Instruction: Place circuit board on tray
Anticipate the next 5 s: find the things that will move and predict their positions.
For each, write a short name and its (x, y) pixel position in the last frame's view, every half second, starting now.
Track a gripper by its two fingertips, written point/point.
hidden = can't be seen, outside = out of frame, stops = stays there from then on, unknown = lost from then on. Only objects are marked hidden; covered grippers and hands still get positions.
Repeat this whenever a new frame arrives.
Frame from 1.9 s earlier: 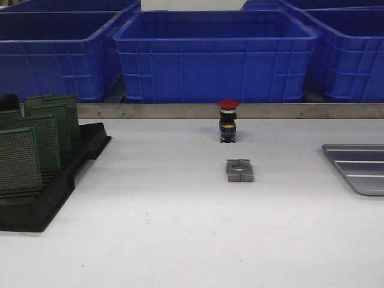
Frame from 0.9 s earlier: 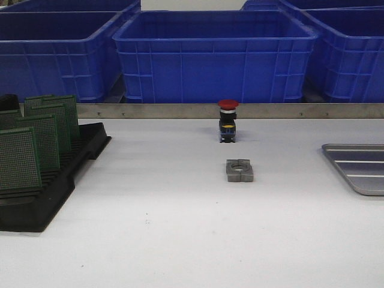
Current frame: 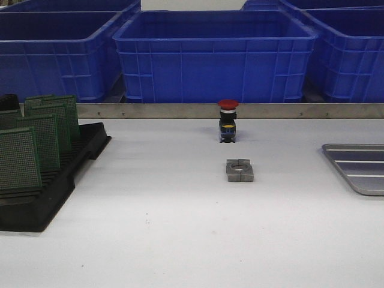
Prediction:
green perforated circuit board: (16, 159) (16, 159) (16, 159) (16, 159) (18, 145) (84, 92) (191, 61) (243, 68) stops
robot's left gripper: outside outside (11, 82)/(3, 97) (23, 126)/(12, 142) (13, 147)/(11, 148) (80, 69)/(80, 69) (192, 45)/(192, 45) (233, 50)/(233, 50) stops
robot's right gripper: outside outside outside outside outside outside outside outside outside outside (327, 63)/(339, 50)

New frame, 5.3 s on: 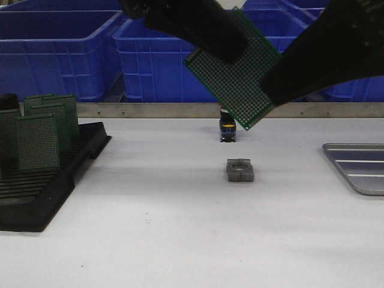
green perforated circuit board: (244, 68) (240, 70) (235, 61) (300, 92) (367, 123) (357, 147) (358, 166) stops
green perforated circuit board: (38, 143) (38, 143) (38, 143) (38, 143) (38, 143) (38, 143) (38, 143) (38, 143) (37, 142) (37, 133) (62, 99)
robot's left gripper: (233, 50)/(233, 50) (233, 51)/(233, 51) (224, 45)/(224, 44) (182, 25)/(181, 24) (182, 24)/(181, 23) (182, 24)/(181, 23) (127, 46)/(116, 60) (38, 78)/(32, 90) (49, 121)/(44, 132) (41, 133)/(40, 133) (67, 85)/(67, 85)
robot's right gripper: (283, 78)/(294, 67) (261, 96)/(261, 96) (254, 88)/(254, 87) (328, 84)/(329, 85) (375, 138)/(375, 139) (363, 146)/outside (375, 105)/outside (377, 90)/outside (377, 91)/outside (375, 92)/outside (378, 62)/outside

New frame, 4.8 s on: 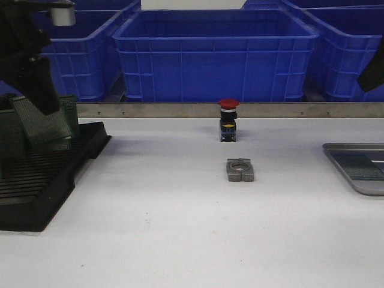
green perforated circuit board: (41, 118) (114, 85) (184, 75) (199, 68) (212, 71) (246, 79) (341, 124) (379, 156) (371, 170) stops
robot's left gripper: (52, 106)/(52, 106) (122, 69)/(122, 69) (202, 50)/(202, 50) (208, 44)/(208, 44) (208, 43)/(209, 44) (183, 47)/(185, 50) (177, 47)/(180, 50) (177, 47)/(180, 50) (164, 54)/(167, 58) (113, 51)/(113, 51) outside
robot's right gripper: (377, 81)/outside (336, 47)/(357, 43) (258, 70)/(267, 56) (226, 81)/(235, 80) (227, 82)/(227, 82) (266, 94)/(266, 94) (356, 136)/(356, 137) outside outside outside (353, 14)/(353, 14)

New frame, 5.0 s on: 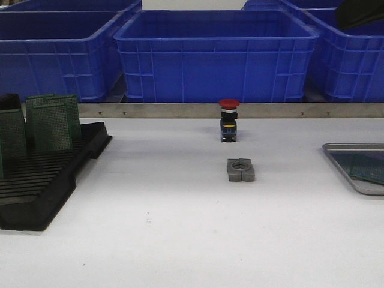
robot's right gripper: (354, 14)/(354, 14) outside outside stops

